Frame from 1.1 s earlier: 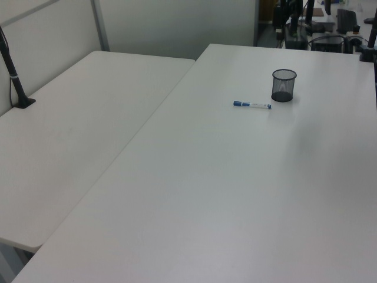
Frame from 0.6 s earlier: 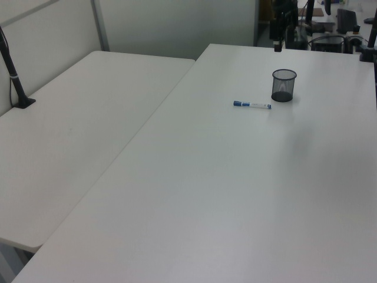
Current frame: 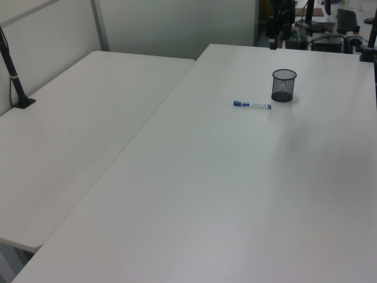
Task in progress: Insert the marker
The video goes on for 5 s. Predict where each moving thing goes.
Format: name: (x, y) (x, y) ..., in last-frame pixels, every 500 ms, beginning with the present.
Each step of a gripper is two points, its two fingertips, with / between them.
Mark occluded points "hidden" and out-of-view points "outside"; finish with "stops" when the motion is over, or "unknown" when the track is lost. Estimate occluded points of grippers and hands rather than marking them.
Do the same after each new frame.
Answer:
gripper: (286, 40)/(274, 49) (262, 50)/(250, 59) (252, 71)/(241, 82) (247, 90)/(239, 101) (240, 103)/(234, 112) (235, 105)/(233, 108) (228, 83)/(226, 86) (241, 50)/(236, 55) (246, 76)/(236, 87) (246, 89)/(237, 99) (244, 106)/(239, 112)

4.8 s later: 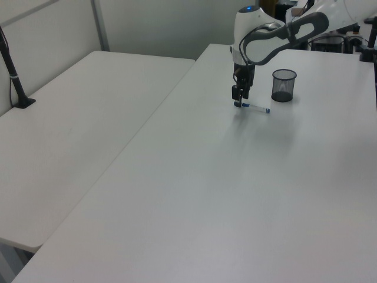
blue and white marker: (252, 107) (250, 109) (247, 104) (246, 57) (258, 44) (276, 61) (277, 56) (274, 64) (275, 67) (276, 70) (279, 78)
gripper: (245, 99)/(238, 106) (242, 107)/(240, 110) (240, 106)/(239, 108) (236, 54)/(234, 56) (250, 37)/(248, 39) (267, 55)/(265, 57) (268, 50)/(266, 52) (267, 58)/(265, 60) (267, 60)/(264, 62) (268, 62)/(266, 64) (273, 57)/(266, 61)

